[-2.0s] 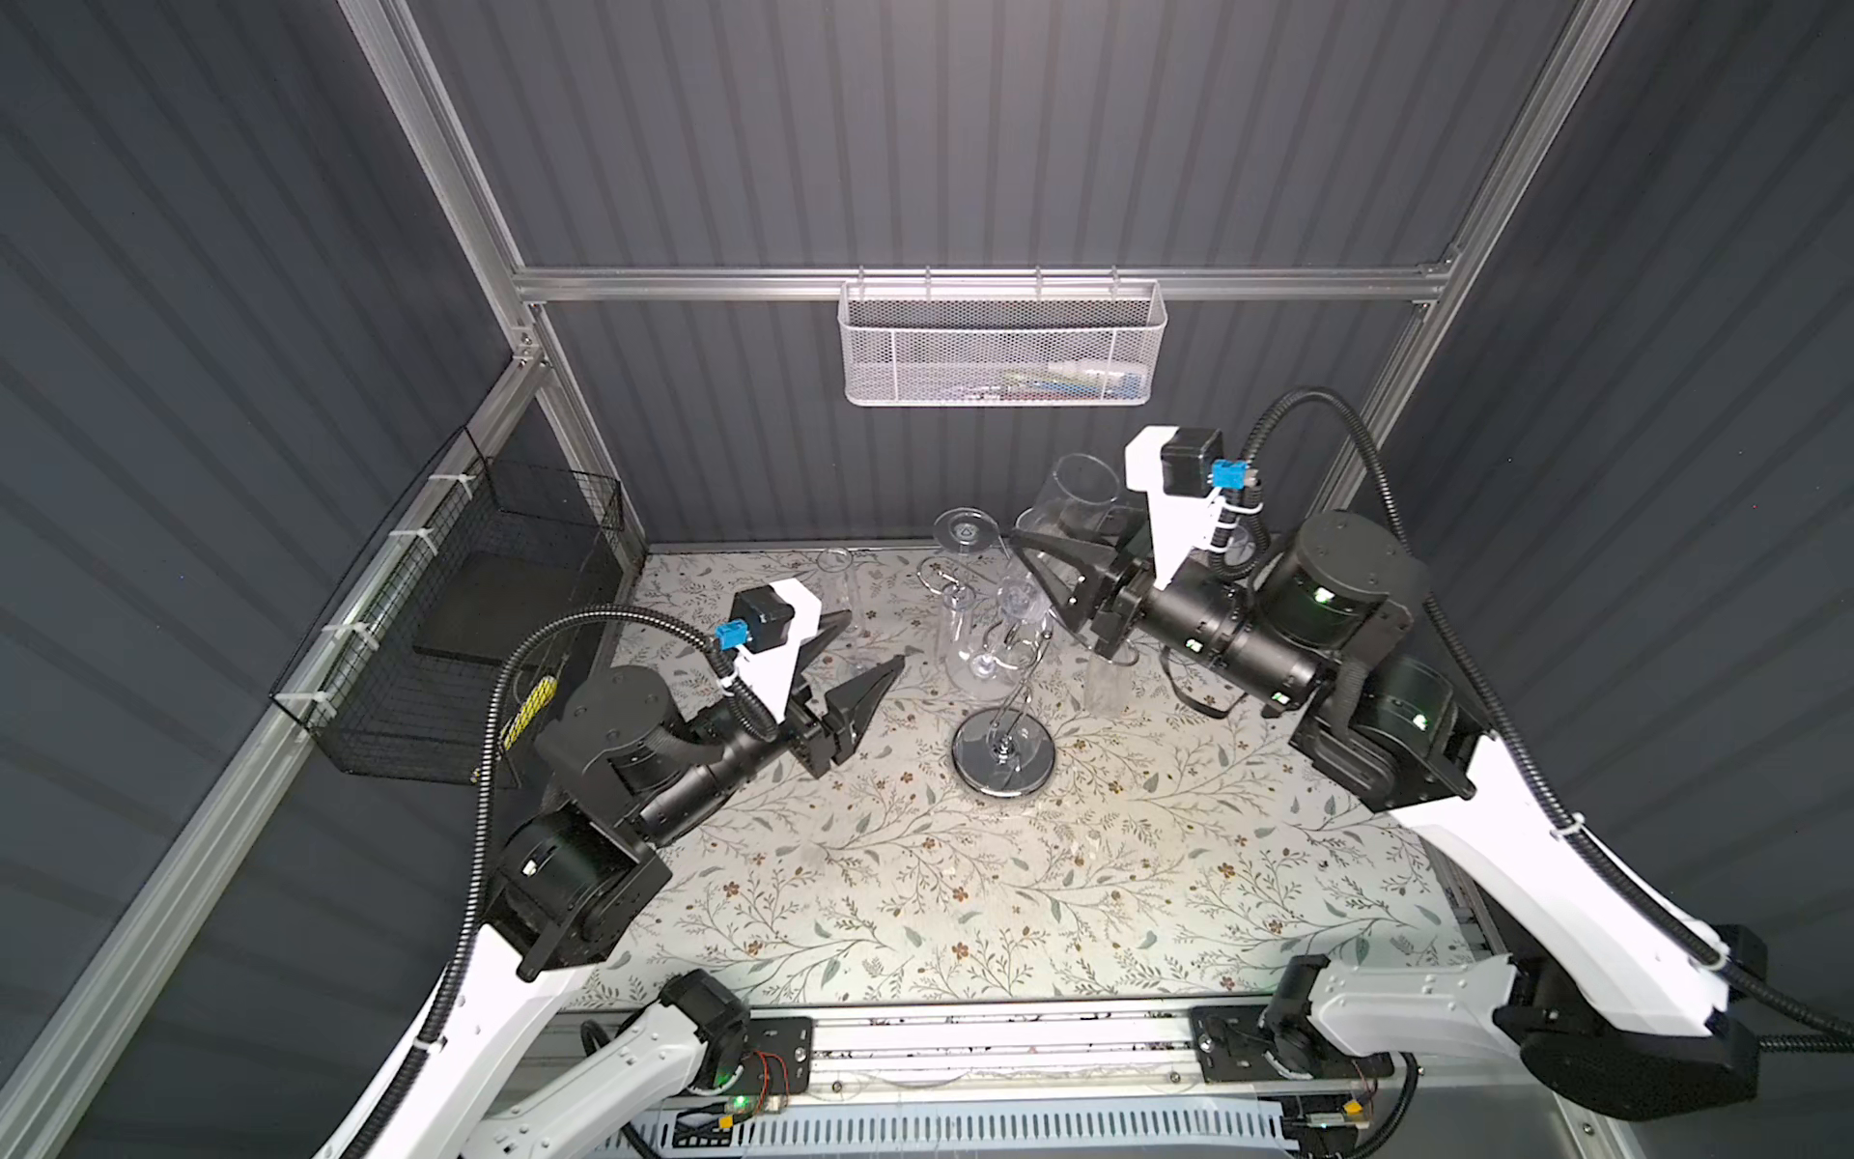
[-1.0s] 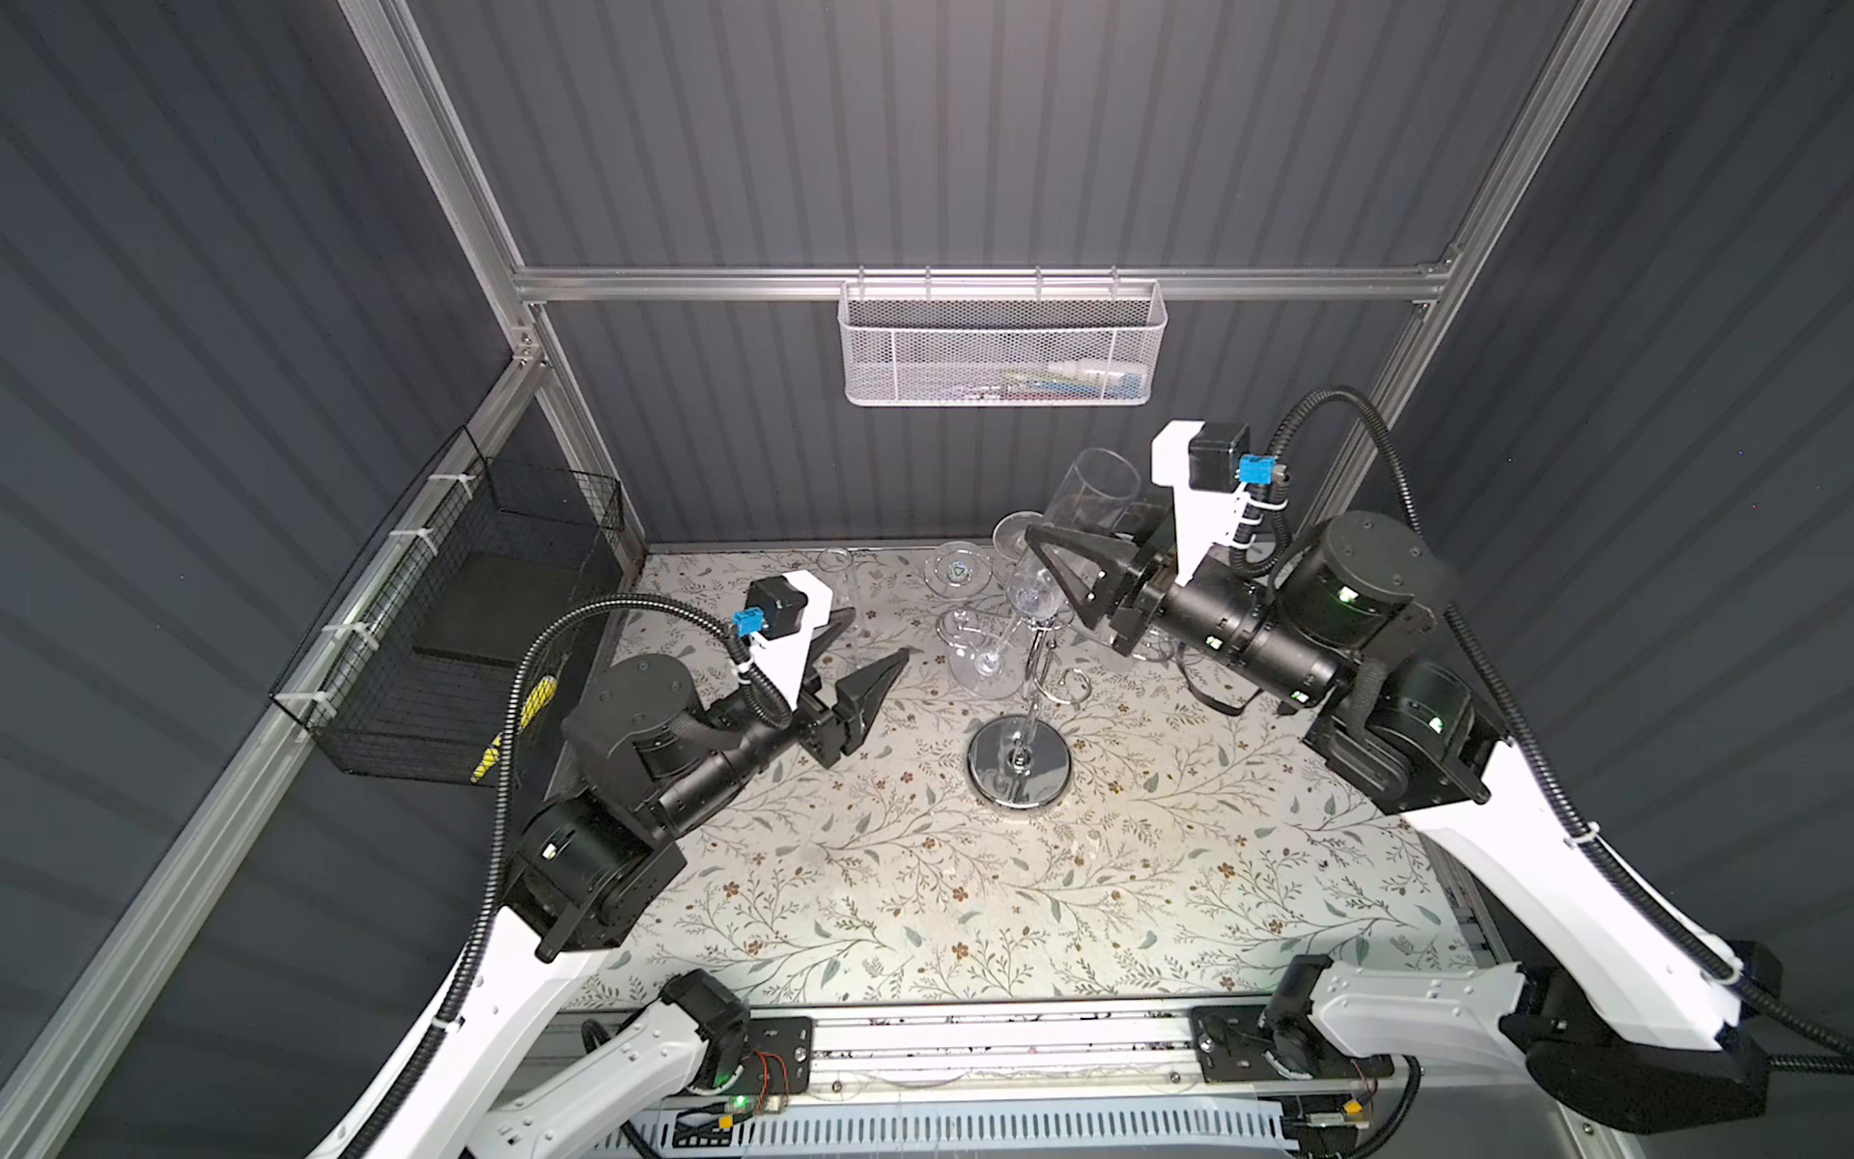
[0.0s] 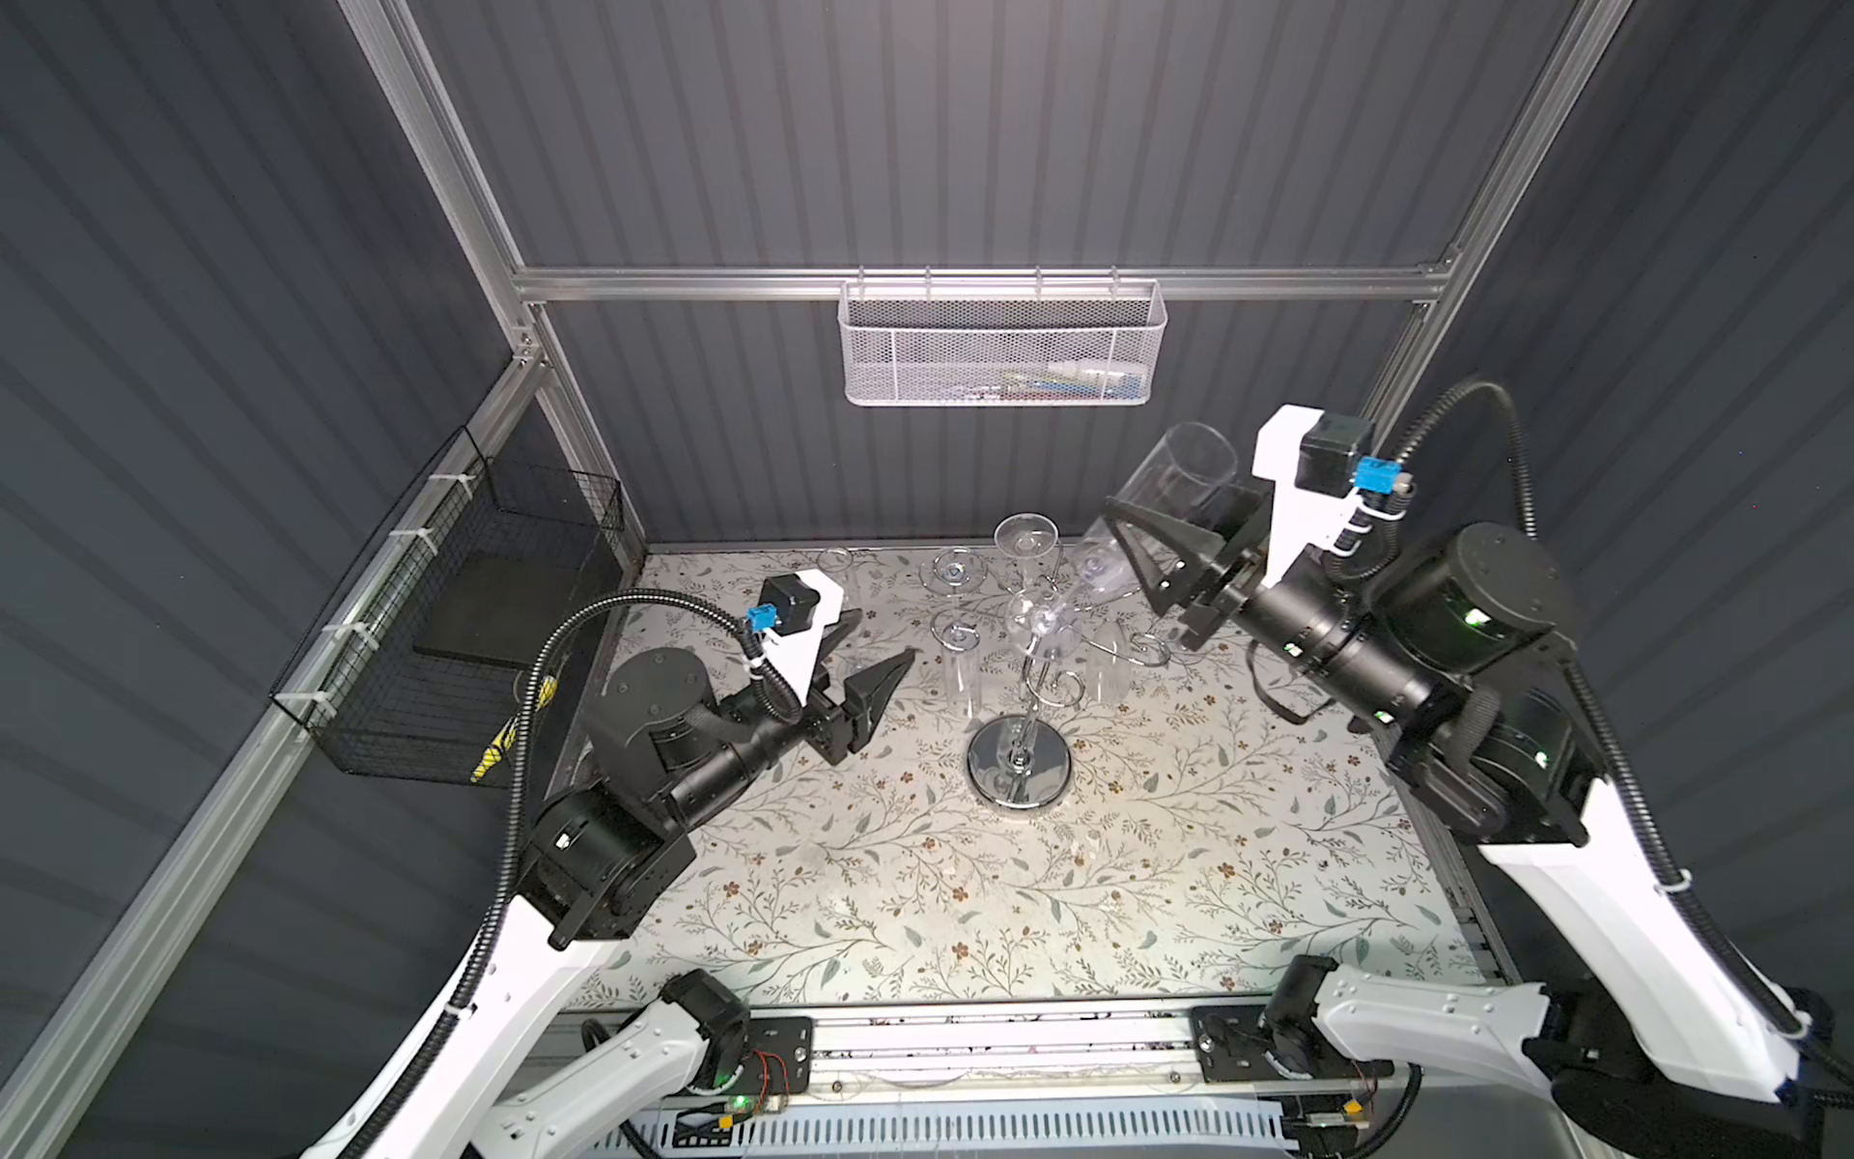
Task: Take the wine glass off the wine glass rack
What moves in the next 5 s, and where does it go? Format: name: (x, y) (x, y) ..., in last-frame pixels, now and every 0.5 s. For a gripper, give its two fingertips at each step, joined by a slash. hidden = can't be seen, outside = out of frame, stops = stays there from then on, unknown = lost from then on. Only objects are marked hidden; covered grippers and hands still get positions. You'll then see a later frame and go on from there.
clear champagne flute: (1130, 527) (1298, 516) (1330, 606) (1314, 601) (1299, 596) (1283, 591) stops
robot's left gripper: (864, 616)/(913, 655) (869, 611)/(918, 649) (861, 582)/(915, 612) (834, 570)/(891, 582) (839, 569)/(895, 578) (838, 570)/(895, 577) (834, 568)/(892, 576) (831, 579)/(891, 592) (883, 583)/(937, 600) (873, 549)/(914, 544) (912, 561)/(937, 542)
robot's right gripper: (1109, 502)/(1147, 466) (1291, 469)/(1351, 453) (1322, 557)/(1371, 559) (1294, 575)/(1331, 579) (1277, 537)/(1312, 539) (1270, 543)/(1303, 544) (1252, 545)/(1322, 547) (1315, 524)/(1398, 541) (1345, 585)/(1417, 629) (1288, 634)/(1348, 672) (1255, 654)/(1309, 686)

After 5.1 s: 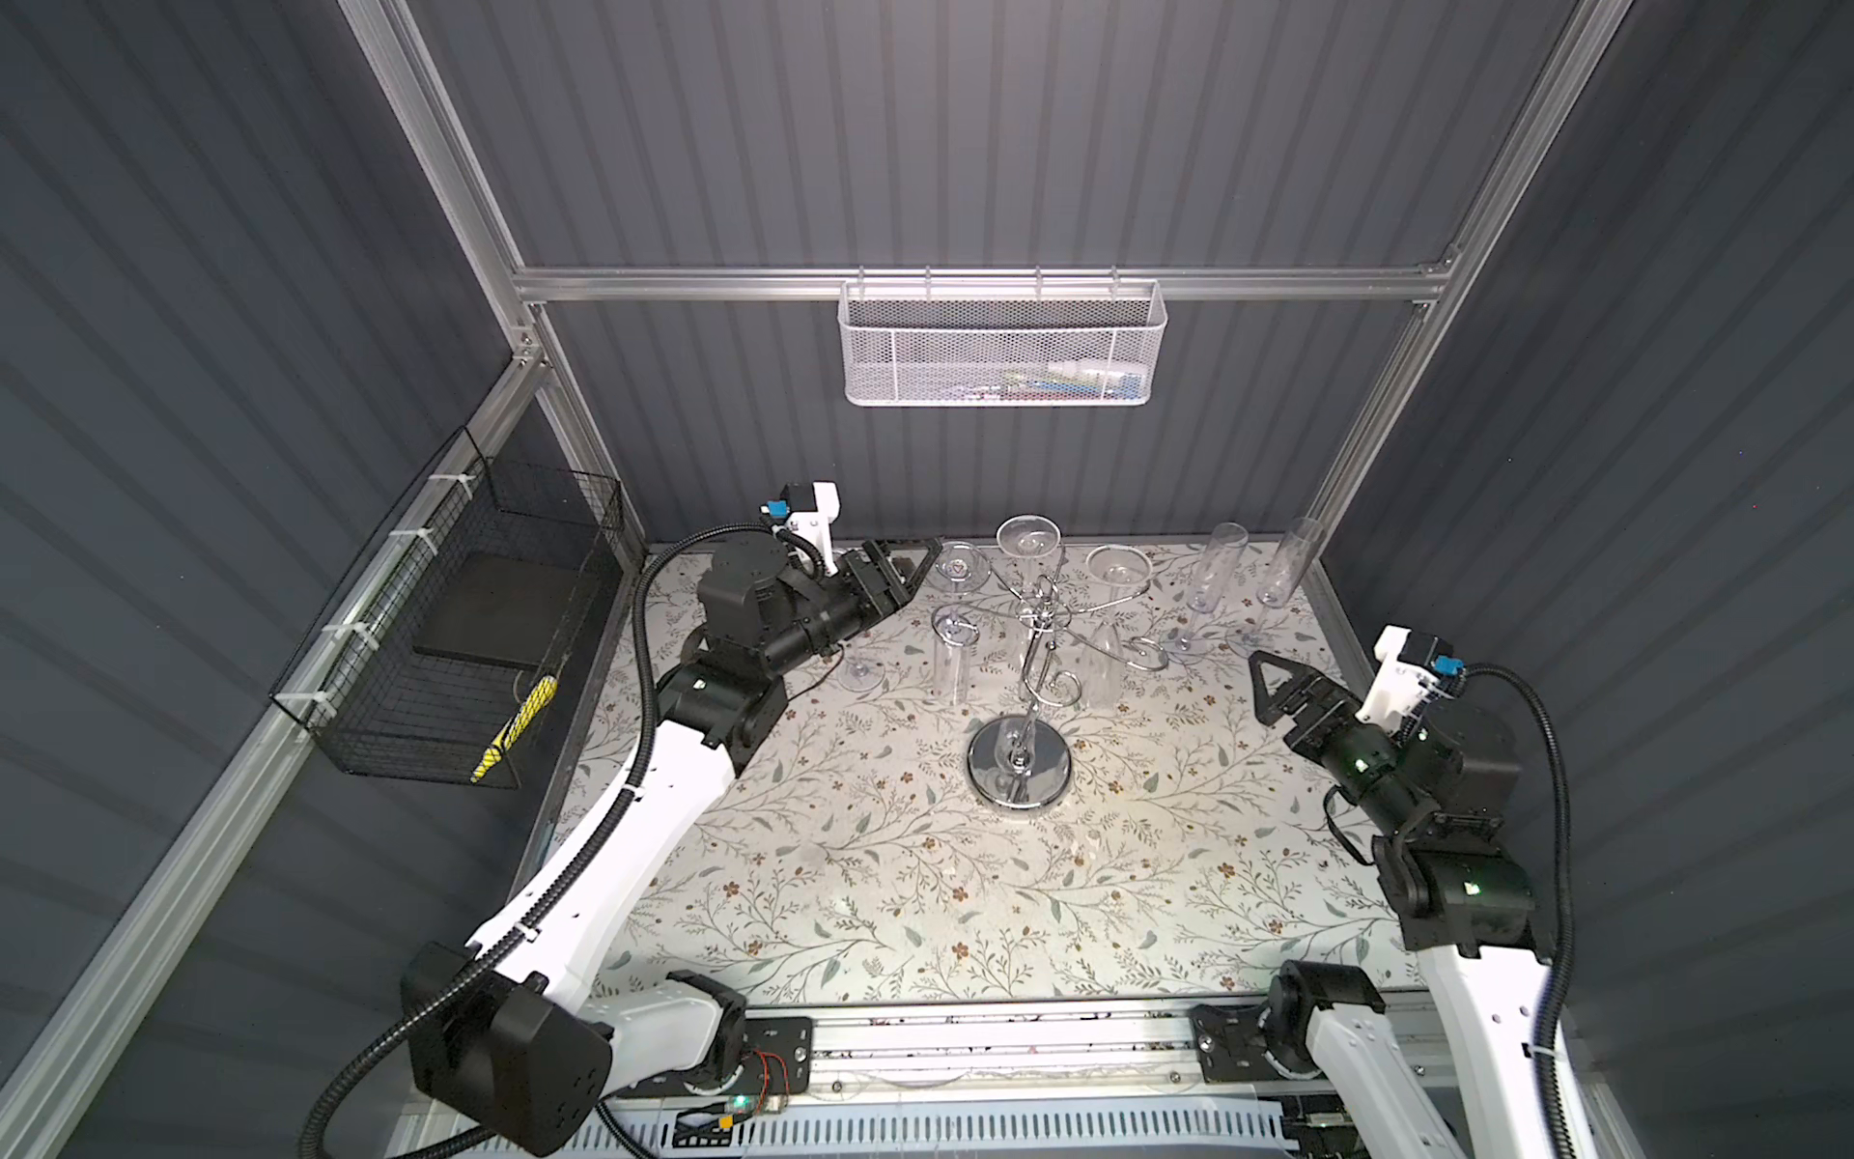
clear champagne flute: (953, 661) (953, 661) (953, 654) (952, 622) (948, 584) (946, 569) (957, 559) (976, 558) (973, 582) (941, 604) (886, 578)
robot's left gripper: (912, 562)/(937, 543) (926, 577)/(945, 558) (938, 569)/(947, 559) (938, 562)/(940, 558) (937, 560)/(938, 557) (936, 548)/(937, 545) (944, 531)/(944, 528) (971, 535)/(971, 532) (965, 553)/(966, 551) (936, 570)/(937, 567) (862, 575)/(864, 572)

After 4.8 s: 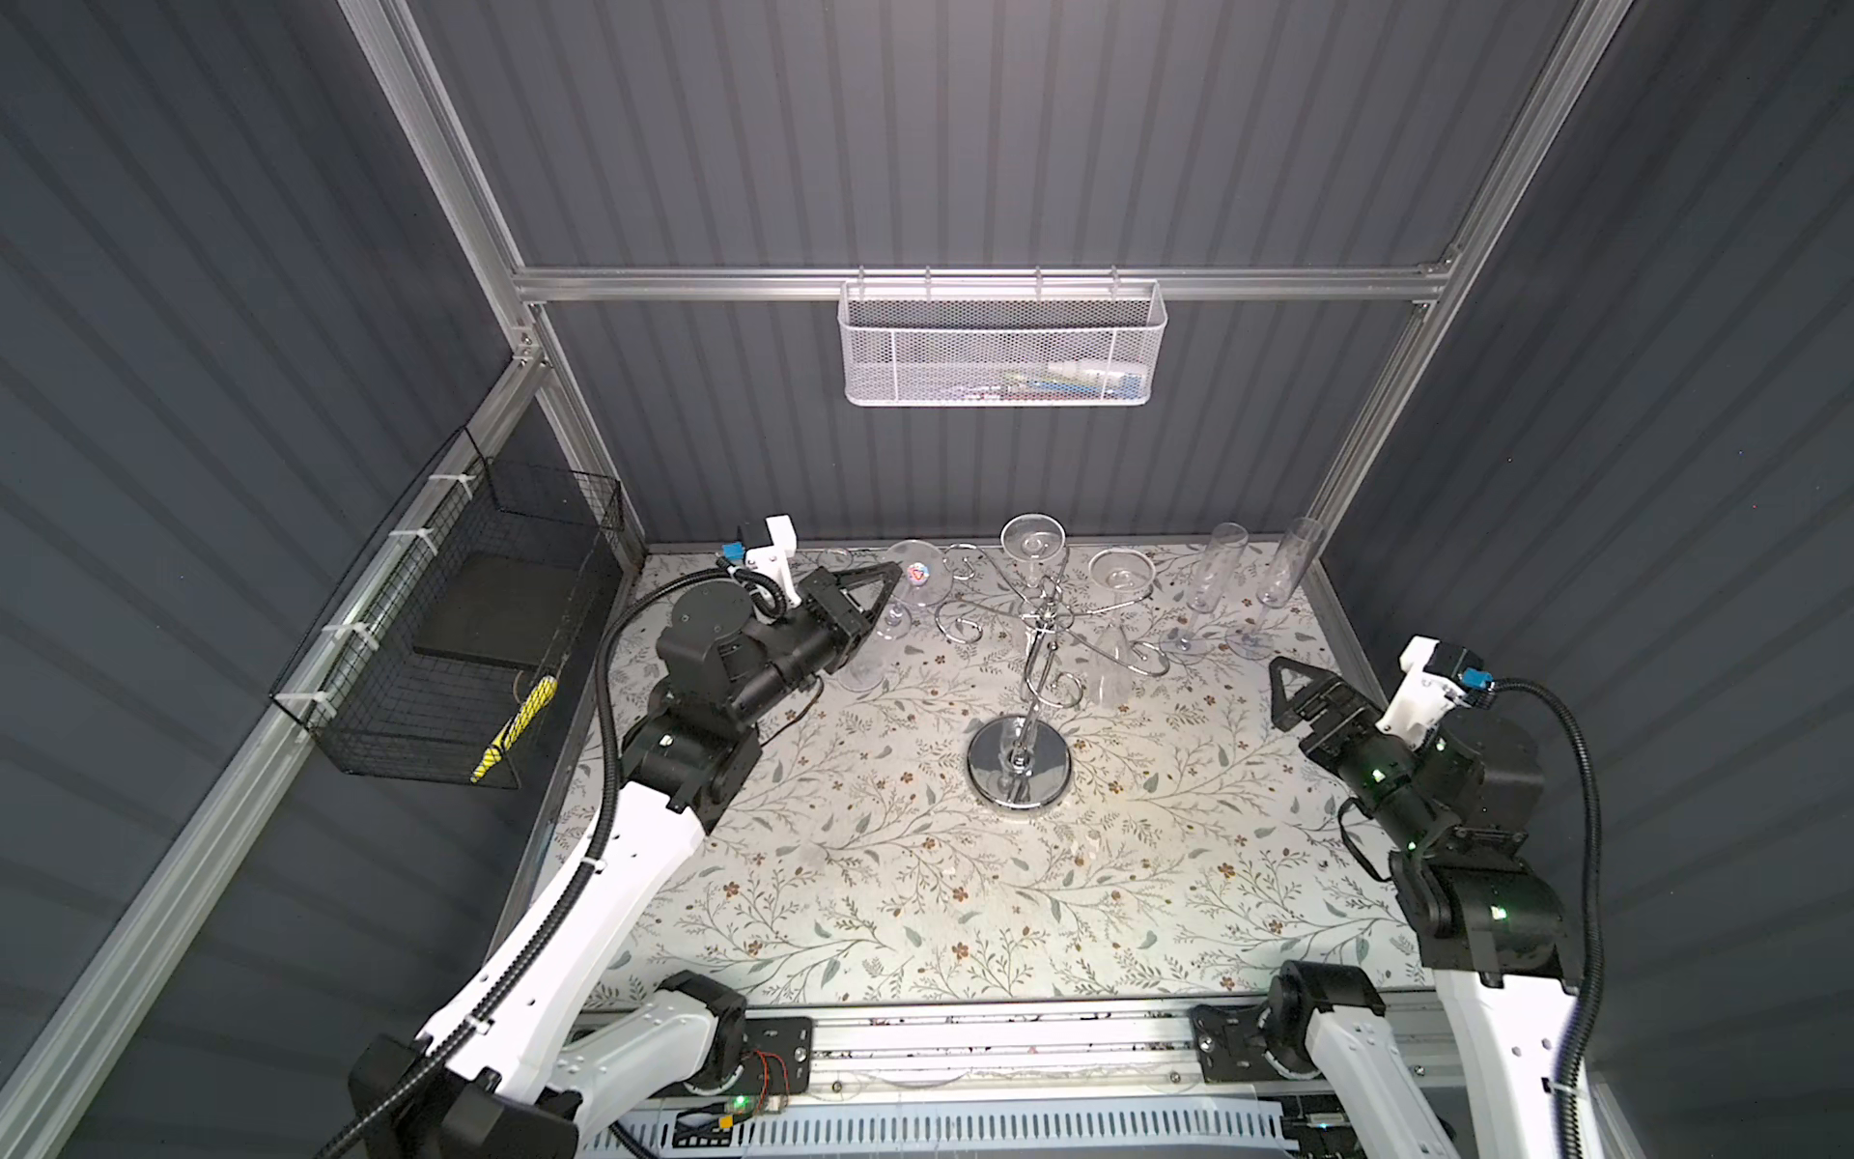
clear champagne flute: (910, 594) (852, 553) (901, 516) (1017, 516) (1095, 522) (1098, 522) (1105, 520) (1118, 517) (1142, 523) (1126, 531) (1105, 542)
robot's left gripper: (894, 570)/(895, 568) (831, 546)/(834, 544) (949, 574)/(953, 579) (1052, 638)/(1054, 645) (1105, 669)/(1105, 676) (1108, 668)/(1109, 675) (1111, 669)/(1111, 676) (1101, 625)/(1118, 696) (1026, 517)/(1075, 580) (1074, 474)/(1110, 516) (1087, 458)/(1114, 484)
robot's right gripper: (1276, 661)/(1331, 701) (1272, 637)/(1319, 680) (1224, 580)/(1252, 594) (1158, 582)/(1179, 580) (1115, 599)/(1133, 595) (1098, 600)/(1108, 597) (1094, 608)/(1097, 608) (1097, 602)/(1101, 601) (1144, 606)/(1149, 603) (1127, 621)/(1131, 617) (1105, 637)/(1108, 632)

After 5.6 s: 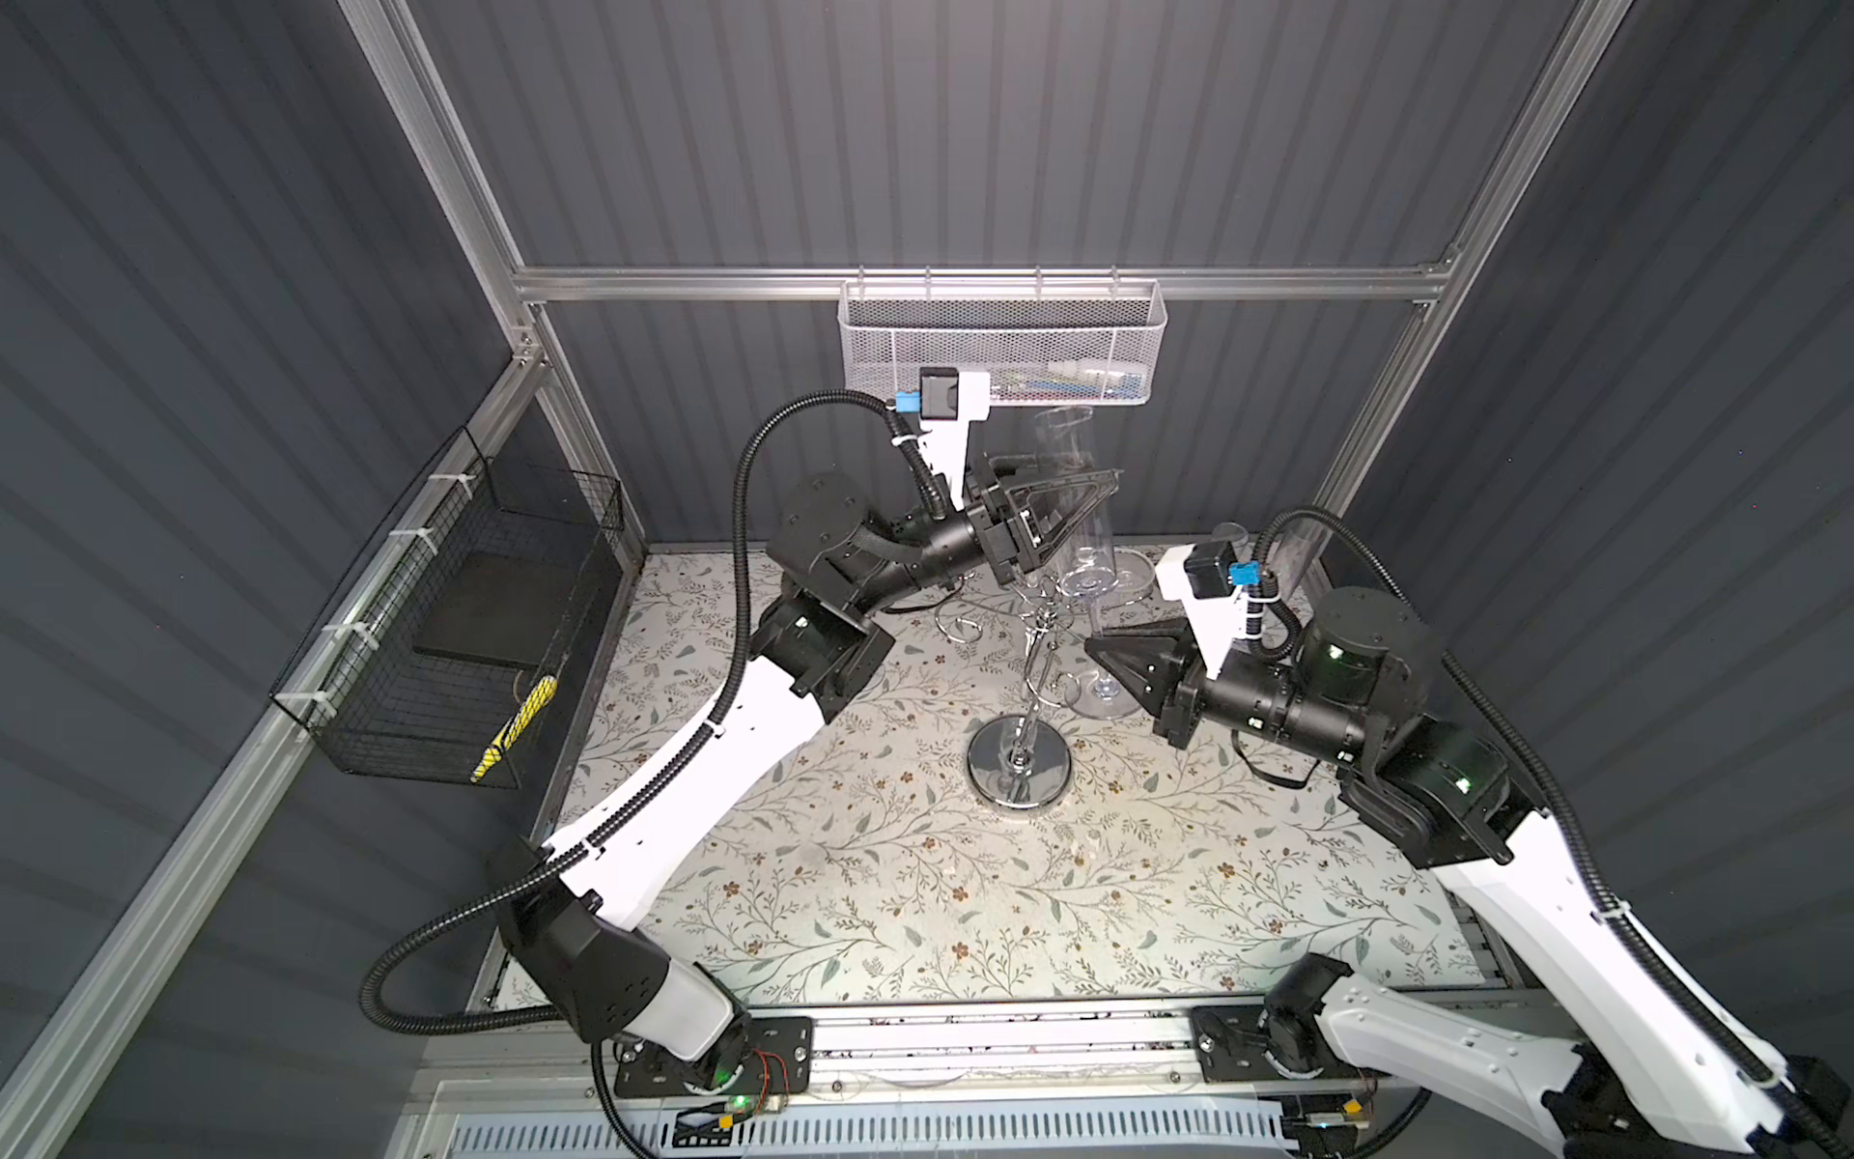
clear champagne flute: (1081, 556) (1008, 564) (891, 590) (840, 664) (852, 648) (874, 633) (909, 627) (922, 619) stops
robot's left gripper: (1095, 460)/(1111, 477) (1023, 451)/(1045, 477) (868, 497)/(909, 523) (835, 599)/(877, 612) (836, 605)/(875, 610) (862, 596)/(896, 601) (904, 577)/(935, 584) (913, 562)/(944, 569) stops
robot's right gripper: (1087, 645)/(1093, 636) (1162, 629)/(1227, 563) (1198, 624)/(1275, 569) (1226, 628)/(1309, 579) (1232, 623)/(1319, 582) (1213, 612)/(1306, 579) stops

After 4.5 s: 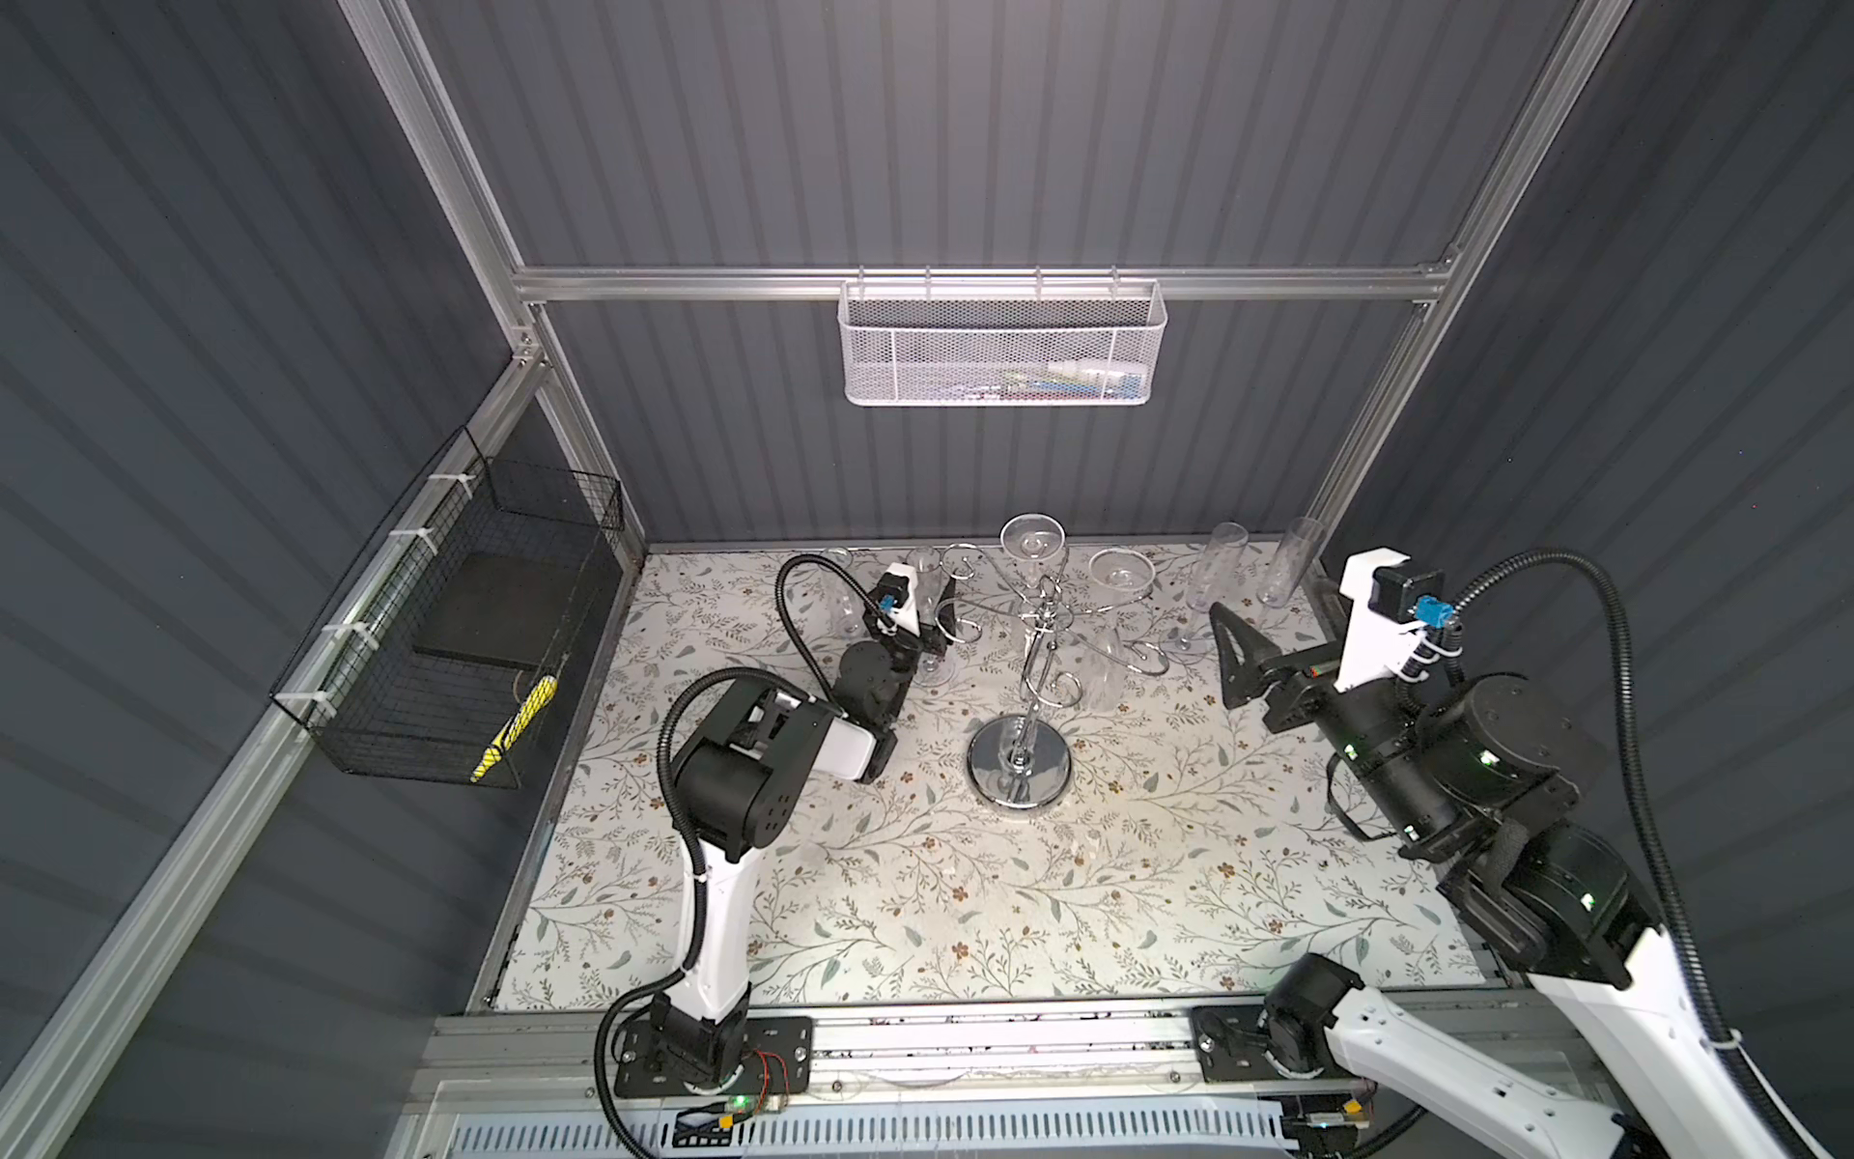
robot's left gripper: (905, 565)/(952, 575) (903, 562)/(954, 574) (894, 545)/(947, 557) (881, 538)/(936, 550) (843, 528)/(904, 538) (765, 551)/(838, 555) (747, 633)/(818, 632) (755, 651)/(823, 648) stops
robot's right gripper: (1212, 606)/(1312, 580) (1219, 606)/(1318, 581) (1231, 609)/(1328, 584) (1237, 611)/(1332, 588) (1236, 589)/(1329, 578) (1210, 525)/(1281, 540) (1170, 540)/(1189, 561) (1148, 565)/(1157, 579) (1129, 564)/(1134, 573) stops

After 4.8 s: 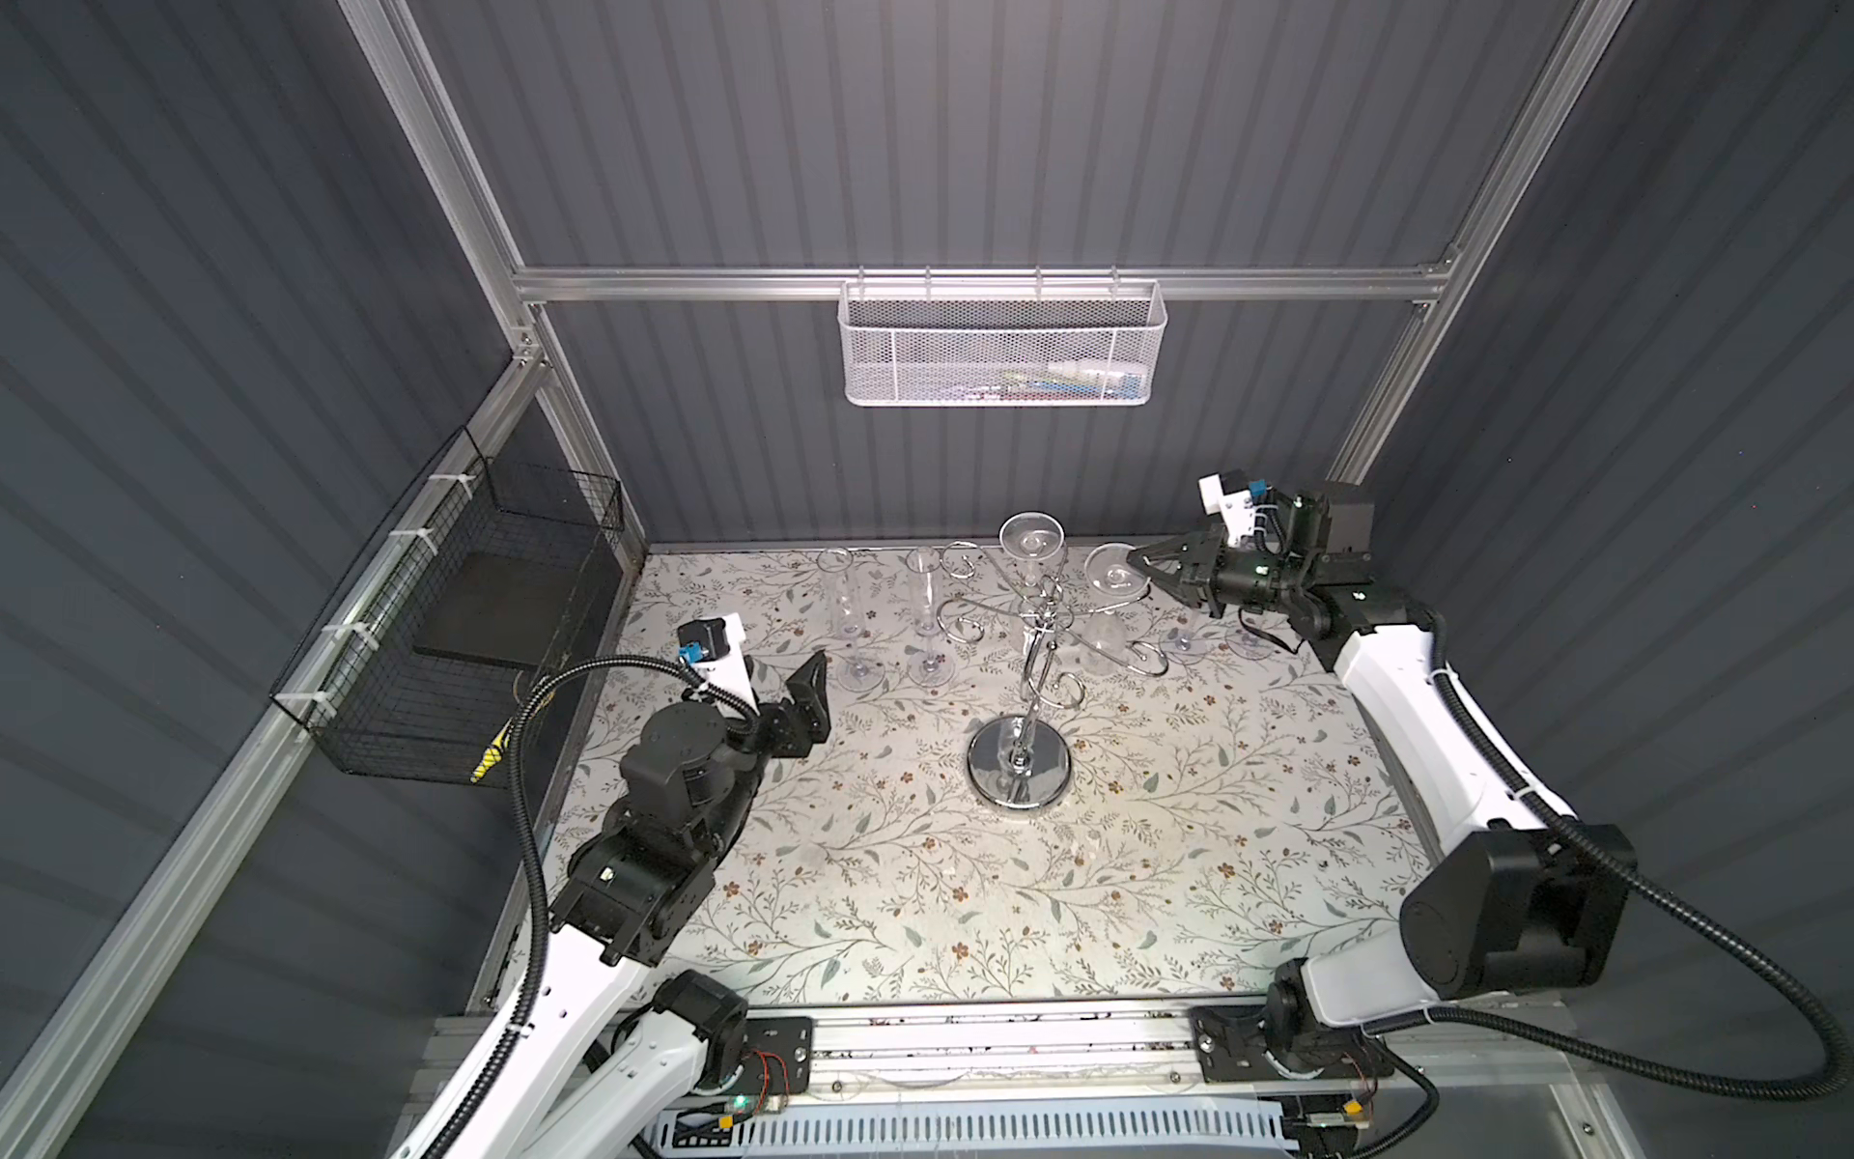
clear champagne flute: (1104, 614) (1104, 614) (1115, 608) (1123, 607) (1130, 606) (1141, 611) (1141, 621) (1116, 618) (1107, 578) (1153, 503) (1144, 496)
robot's left gripper: (754, 660)/(822, 657) (753, 661)/(821, 657) (753, 664)/(821, 660) (753, 665)/(821, 661) (752, 665)/(820, 661) (754, 669)/(822, 665) (750, 670)/(819, 666) (751, 673)/(819, 669) (748, 675)/(817, 670) (750, 645)/(819, 639) (834, 581)/(889, 580)
robot's right gripper: (1128, 559)/(1129, 562) (1128, 559)/(1130, 562) (1138, 555)/(1139, 558) (1143, 562)/(1144, 566) (1156, 552)/(1157, 556) (1167, 557)/(1168, 561) (1171, 572)/(1172, 576) (1140, 570)/(1141, 573) (1126, 528)/(1128, 532) (1171, 462)/(1173, 464) (1187, 482)/(1190, 478)

